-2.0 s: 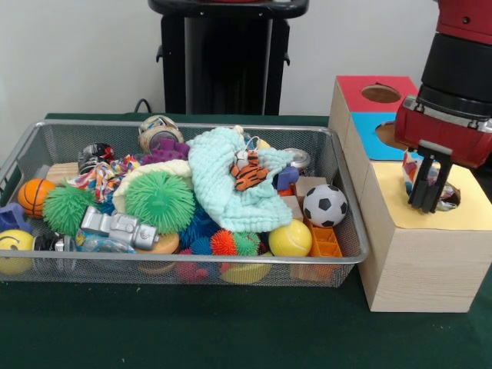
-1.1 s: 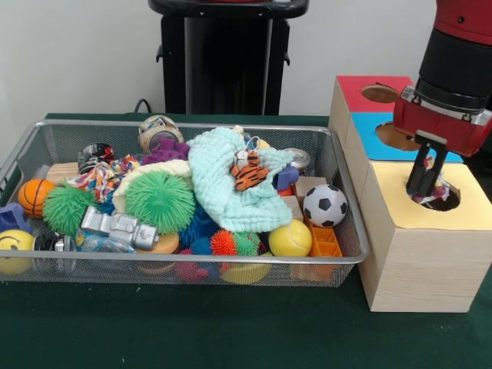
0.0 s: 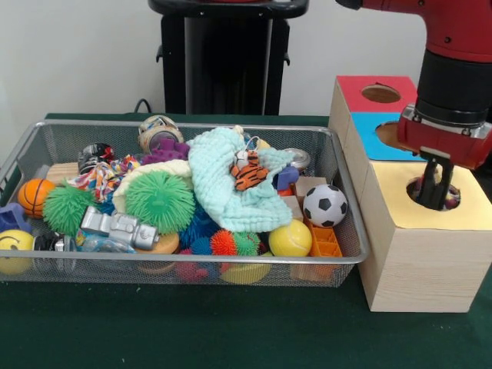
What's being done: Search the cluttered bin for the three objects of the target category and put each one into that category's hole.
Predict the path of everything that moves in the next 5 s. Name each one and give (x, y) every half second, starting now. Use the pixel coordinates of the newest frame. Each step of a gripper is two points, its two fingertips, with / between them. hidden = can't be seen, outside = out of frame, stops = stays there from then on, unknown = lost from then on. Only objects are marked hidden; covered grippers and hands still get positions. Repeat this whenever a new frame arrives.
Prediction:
crumpled colorful wrapper: (434, 195) (431, 198) (431, 199) (430, 204) (430, 205) (430, 201) (426, 199) stops
gripper: (424, 205)/(436, 210) (431, 211)/(444, 215) (428, 214)/(440, 218) (421, 220)/(433, 224) (421, 223)/(432, 228) (426, 196)/(438, 200) (433, 146)/(446, 150) (376, 122)/(389, 125) (269, 119)/(279, 123) (217, 123)/(235, 132) (176, 127)/(209, 144)

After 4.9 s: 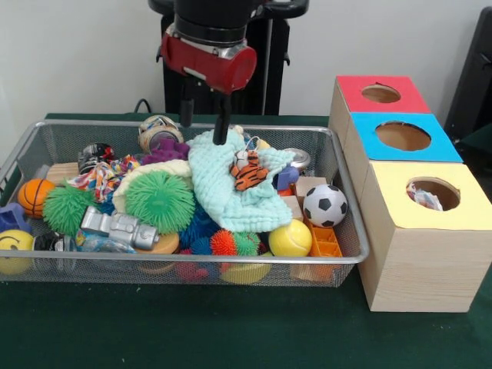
gripper: (186, 126)/(219, 144) (138, 129)/(169, 147) (125, 125)/(154, 143) (125, 134)/(152, 150) (115, 142)/(143, 156) (101, 146)/(128, 159) (97, 149)/(125, 162) (94, 144)/(123, 156) (96, 144)/(125, 156) (104, 162)/(134, 174) (93, 173)/(120, 185)

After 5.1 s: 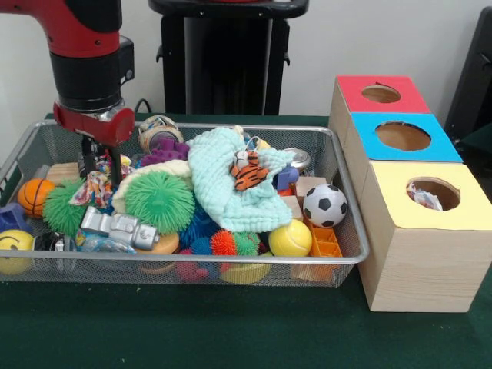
crumpled colorful wrapper: (100, 183) (95, 181) (87, 159) (109, 130) (168, 124) (288, 135) (403, 137) (457, 151) (441, 174) (421, 188) (417, 191)
gripper: (91, 175)/(117, 188) (87, 177)/(97, 181) (79, 153)/(89, 157) (99, 120)/(110, 124) (159, 110)/(171, 114) (283, 119)/(295, 120) (401, 124)/(415, 125) (455, 142)/(469, 144) (436, 167)/(450, 170) (415, 175)/(430, 179) (405, 181)/(435, 187)

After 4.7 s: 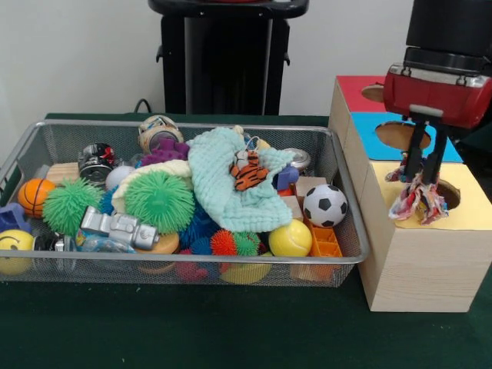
crumpled colorful wrapper: (418, 192) (416, 189) (415, 188) (413, 188) (412, 188) (412, 188) (413, 187) (414, 184) (415, 181) (417, 180) (419, 180)
gripper: (411, 179)/(428, 183) (400, 182)/(440, 189) (400, 178)/(450, 189) (396, 175)/(446, 188) (395, 179)/(429, 189) (397, 185)/(411, 189) (389, 184)/(403, 189) (383, 180)/(396, 185) (381, 177)/(393, 181) (387, 171)/(399, 175) (396, 161)/(408, 165)

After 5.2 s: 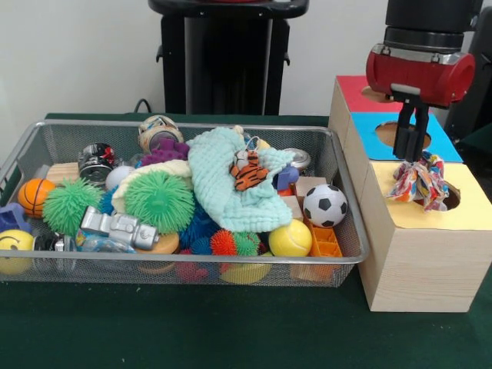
crumpled colorful wrapper: (420, 181) (420, 181) (420, 181) (426, 184) (424, 185) (427, 188) (432, 190) (433, 193) (434, 197) stops
gripper: (400, 158)/(412, 161) (408, 157)/(421, 160) (422, 164)/(434, 168) (427, 174)/(438, 178) (419, 182)/(430, 186) (422, 194)/(434, 199) (424, 209)/(435, 214) (430, 214)/(441, 219) (435, 221)/(446, 225) (437, 220)/(448, 225) (438, 218)/(449, 222)

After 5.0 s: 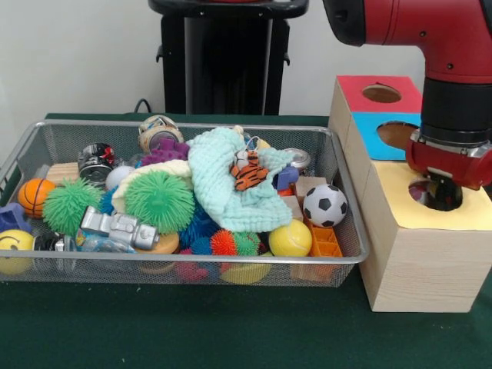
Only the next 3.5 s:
gripper: (438, 218)/(449, 222) (436, 196)/(447, 201) (432, 179)/(442, 184) (378, 153)/(390, 158) (290, 146)/(300, 150) (214, 150)/(223, 155) (213, 155)/(223, 160) (220, 158)/(230, 162)

